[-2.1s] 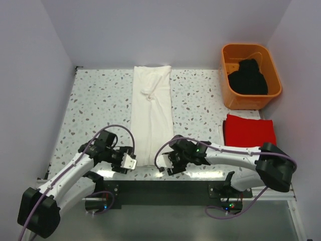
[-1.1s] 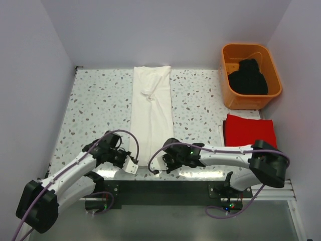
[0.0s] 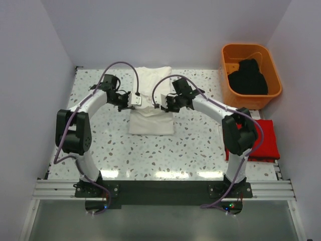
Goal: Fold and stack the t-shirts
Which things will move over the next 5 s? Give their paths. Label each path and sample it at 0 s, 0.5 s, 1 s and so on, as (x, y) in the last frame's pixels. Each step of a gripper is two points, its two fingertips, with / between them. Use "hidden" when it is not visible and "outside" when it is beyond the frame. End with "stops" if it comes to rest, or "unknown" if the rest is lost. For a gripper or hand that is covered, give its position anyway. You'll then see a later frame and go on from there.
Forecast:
white t-shirt with black print: (152, 101) (152, 99) (151, 97) (150, 97) (150, 97) (150, 97) (151, 93) (152, 89) (154, 132) (155, 139) (155, 130)
robot's left gripper: (135, 108)/(135, 108) (137, 101)/(137, 101) (133, 96)/(134, 100) (121, 94)/(125, 101) (133, 121)/(133, 131) (132, 121)/(132, 127) (132, 110)/(132, 110) (131, 103)/(131, 103) (127, 136)/(127, 136) (135, 120)/(135, 120) (139, 111)/(139, 111)
robot's right gripper: (165, 110)/(165, 110) (164, 102)/(164, 102) (164, 99)/(164, 93) (168, 95)/(169, 91) (166, 129)/(165, 125) (166, 128)/(166, 125) (166, 116)/(166, 116) (170, 104)/(170, 104) (176, 135)/(176, 135) (176, 121)/(176, 121) (176, 114)/(176, 114)

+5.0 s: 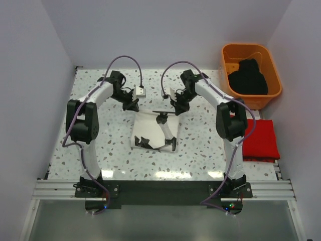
white t-shirt with black print: (155, 131) (154, 127) (153, 125) (153, 124) (154, 124) (155, 124) (155, 124) (155, 124) (155, 124) (158, 127) (164, 133)
robot's left gripper: (139, 110)/(139, 110) (136, 107)/(137, 109) (126, 96)/(129, 98) (144, 133)/(145, 133) (135, 134)/(136, 133) (158, 124)/(161, 134) (172, 138)/(172, 145) (175, 138)/(175, 139) (174, 133)/(174, 133) (174, 137)/(174, 137) (173, 137)/(173, 143)
robot's right gripper: (176, 114)/(176, 114) (173, 111)/(173, 107) (171, 97)/(174, 95) (159, 142)/(161, 142) (171, 140)/(175, 141) (183, 124)/(192, 125) (184, 123)/(195, 127) (181, 124)/(192, 130) (166, 126)/(175, 134) (164, 128)/(168, 134) (166, 134)/(167, 134)

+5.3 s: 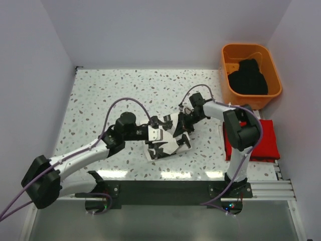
white t-shirt with black print: (167, 137) (197, 137) (219, 134) (229, 130) (236, 128) (241, 128) (248, 132) (251, 133) stops
robot's left gripper: (167, 125)/(168, 142) (150, 123)/(154, 141) (146, 122)/(150, 141) (146, 122)/(149, 141) (145, 125)/(149, 143) (145, 126)/(148, 144) (146, 127)/(148, 145) (146, 124)/(149, 141) (147, 123)/(152, 140) (152, 124)/(156, 141) (172, 117)/(173, 134)
robot's right gripper: (174, 137)/(175, 137) (204, 132)/(205, 132) (223, 131)/(224, 131) (231, 122)/(232, 121) (240, 127)/(241, 127) (251, 128)/(252, 128) (264, 133)/(265, 133) (264, 125)/(280, 122) (236, 124)/(245, 119) (235, 116)/(244, 108) (265, 106)/(270, 96)

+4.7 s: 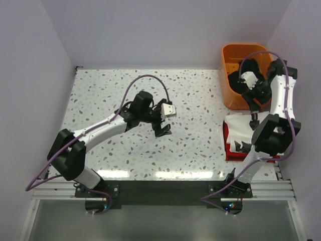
black t-shirt: (248, 79) (247, 82) (246, 85) (246, 86) (246, 83) (246, 80) stops
robot's right gripper: (251, 111)/(259, 102) (266, 105)/(268, 96) (263, 116)/(262, 108) (264, 113)/(263, 107) (262, 104)/(263, 96) (261, 102)/(263, 89) (263, 112)/(262, 104) (264, 116)/(262, 109) (265, 116)/(263, 109) (265, 114)/(265, 114) (267, 111)/(267, 111)

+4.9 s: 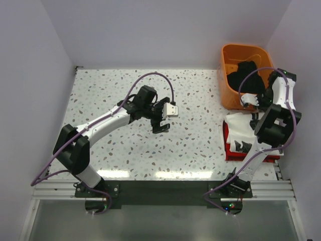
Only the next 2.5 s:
robot's left gripper: (168, 114)/(169, 131) (168, 114)/(169, 131) (168, 114)/(169, 131) (168, 115)/(169, 132) (166, 115)/(168, 131) (123, 99)/(135, 105)
robot's right gripper: (266, 112)/(266, 112) (272, 109)/(272, 109) (272, 120)/(272, 120) (274, 119)/(274, 116) (261, 113)/(263, 101) (197, 120)/(205, 108)

